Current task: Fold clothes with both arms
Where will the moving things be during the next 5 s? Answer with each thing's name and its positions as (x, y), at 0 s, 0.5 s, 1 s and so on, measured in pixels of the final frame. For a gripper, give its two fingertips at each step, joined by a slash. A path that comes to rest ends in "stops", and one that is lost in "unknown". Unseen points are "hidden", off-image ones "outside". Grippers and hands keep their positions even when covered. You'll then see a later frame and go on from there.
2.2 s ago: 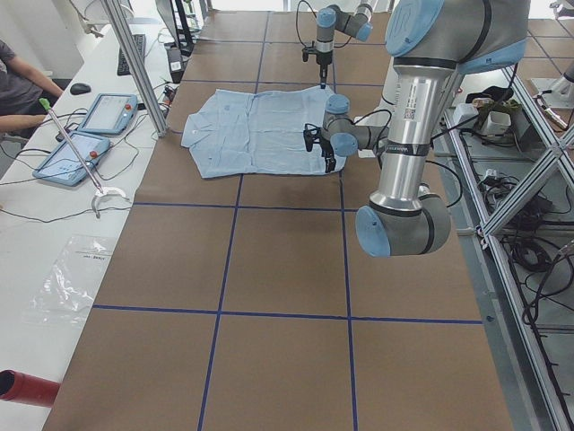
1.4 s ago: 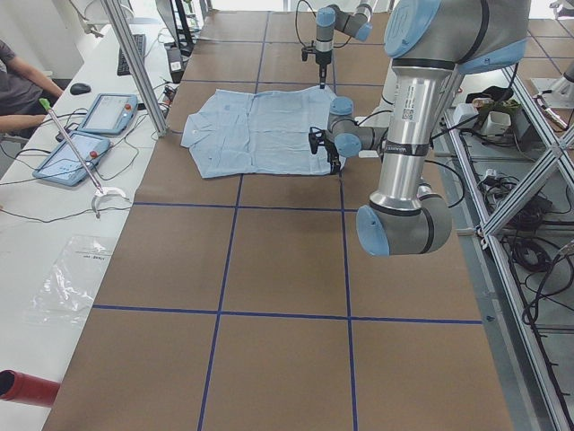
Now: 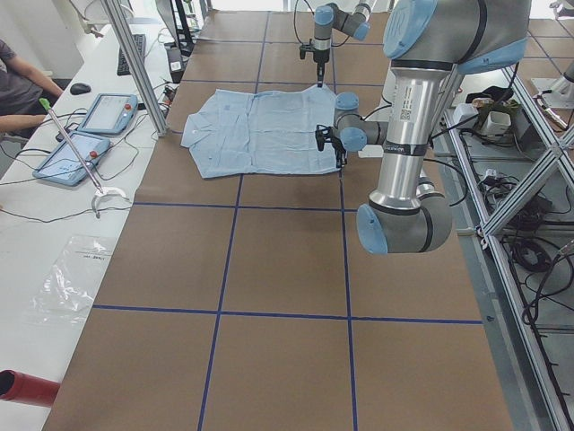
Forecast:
light blue shirt: (264, 133) (264, 131) (258, 131) (253, 132) (247, 132) (241, 133) (237, 133) (232, 132) stops
robot's left gripper: (338, 168)/(338, 167) (339, 161)/(339, 161) (326, 155)/(326, 154) (307, 150)/(307, 149) (300, 143)/(300, 143) (264, 136)/(264, 136) (229, 139)/(229, 139) (212, 150)/(212, 150) (207, 156)/(207, 156) (207, 155)/(206, 152) (209, 161)/(206, 143)
robot's right gripper: (320, 87)/(320, 87) (319, 86)/(319, 86) (306, 77)/(306, 77) (296, 69)/(296, 69) (289, 68)/(289, 67) (265, 64)/(265, 64) (238, 63)/(238, 63) (225, 69)/(225, 69) (221, 75)/(221, 75) (222, 80)/(223, 80) (226, 85)/(232, 80)

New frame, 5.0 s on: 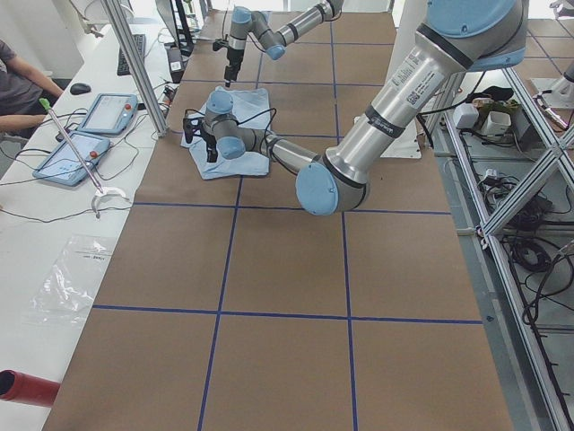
light blue shirt: (230, 135) (230, 135) (231, 134) (232, 133) (234, 132) (250, 125) (275, 117) (301, 108) stops
robot's left gripper: (209, 161)/(207, 142) (212, 160)/(209, 140) (213, 161)/(210, 141) (214, 163)/(211, 143) (214, 164)/(211, 144) (215, 162)/(213, 141) (220, 161)/(217, 140) (224, 160)/(221, 140) (245, 149)/(242, 128) (276, 148)/(270, 130) (286, 151)/(280, 135)
robot's right gripper: (228, 86)/(233, 81) (247, 90)/(252, 84) (257, 92)/(261, 86) (261, 92)/(263, 89) (268, 87)/(268, 87) (303, 75)/(303, 75) (344, 77)/(344, 77) (365, 78)/(365, 78) (345, 79)/(343, 76) (320, 69)/(319, 66) (315, 68)/(315, 65)

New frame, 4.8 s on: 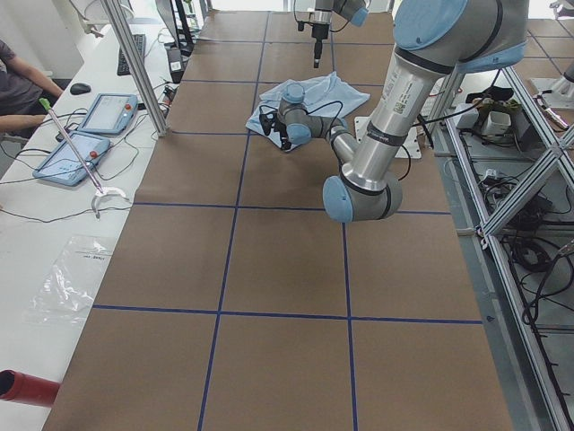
light blue shirt: (303, 109) (303, 109) (303, 109) (303, 109) (303, 109) (303, 109) (303, 109) (303, 108) (303, 108) (297, 111) (285, 116)
robot's left gripper: (282, 149)/(276, 132) (289, 152)/(283, 137) (291, 149)/(286, 136) (293, 142)/(292, 140) (295, 145)/(293, 141) (297, 153)/(291, 138) (295, 150)/(292, 143) (295, 150)/(292, 143) (293, 143)/(293, 143) (280, 145)/(280, 145) (249, 147)/(249, 147)

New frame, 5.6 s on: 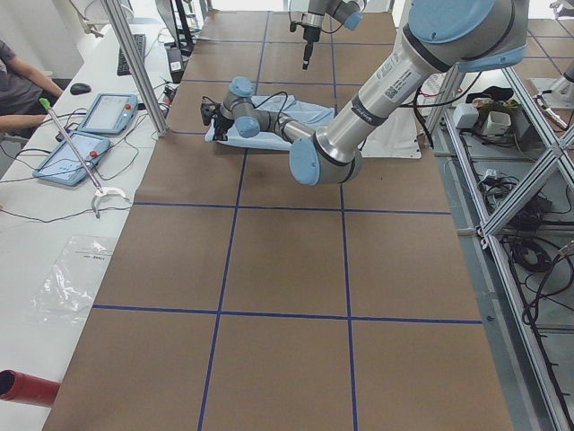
robot's left gripper: (215, 140)/(215, 140) (209, 139)/(209, 135) (204, 152)/(204, 135) (212, 168)/(214, 149) (225, 173)/(226, 153) (227, 176)/(228, 156) (227, 178)/(229, 158) (228, 178)/(230, 158) stops
robot's right gripper: (305, 70)/(306, 66) (304, 70)/(306, 66) (301, 75)/(303, 71) (303, 92)/(304, 84) (313, 111)/(310, 99) (321, 120)/(315, 107) (322, 122)/(316, 108) (319, 119)/(313, 106) (317, 116)/(310, 102) (317, 109)/(311, 95) (318, 99)/(313, 85)

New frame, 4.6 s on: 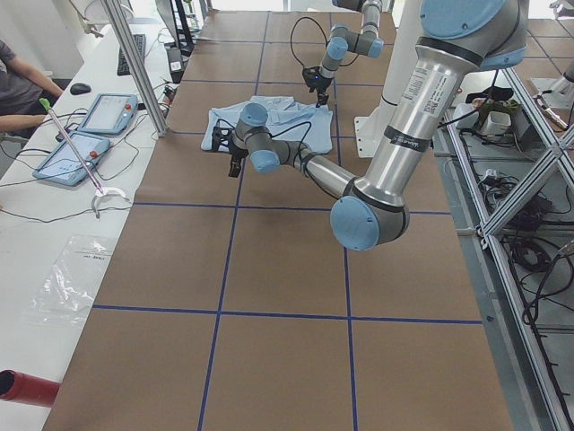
robot's left gripper: (231, 175)/(232, 155) (231, 175)/(233, 155) (232, 175)/(233, 155) (232, 175)/(233, 155) (232, 176)/(233, 156) (231, 175)/(233, 156) (231, 173)/(233, 153) (233, 170)/(235, 151) (238, 167)/(239, 148) (240, 165)/(241, 145) (269, 148)/(267, 127)
robot's right gripper: (317, 106)/(312, 92) (317, 98)/(312, 84) (305, 104)/(299, 90) (293, 114)/(287, 100) (293, 120)/(287, 105) (294, 120)/(288, 106) (292, 116)/(285, 102) (286, 105)/(279, 91) (285, 88)/(279, 75) (280, 83)/(274, 70) (289, 82)/(284, 71)

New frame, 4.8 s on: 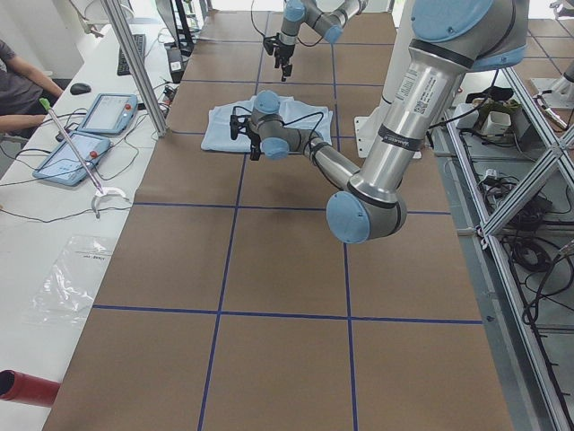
robot's left gripper: (253, 157)/(252, 137) (291, 138)/(287, 119) (318, 145)/(312, 127) (325, 151)/(320, 134) (326, 153)/(322, 139) (327, 153)/(322, 139) (328, 153)/(323, 140) (328, 153)/(324, 140) stops
robot's right gripper: (284, 81)/(278, 69) (297, 85)/(294, 75) (308, 87)/(306, 77) stops

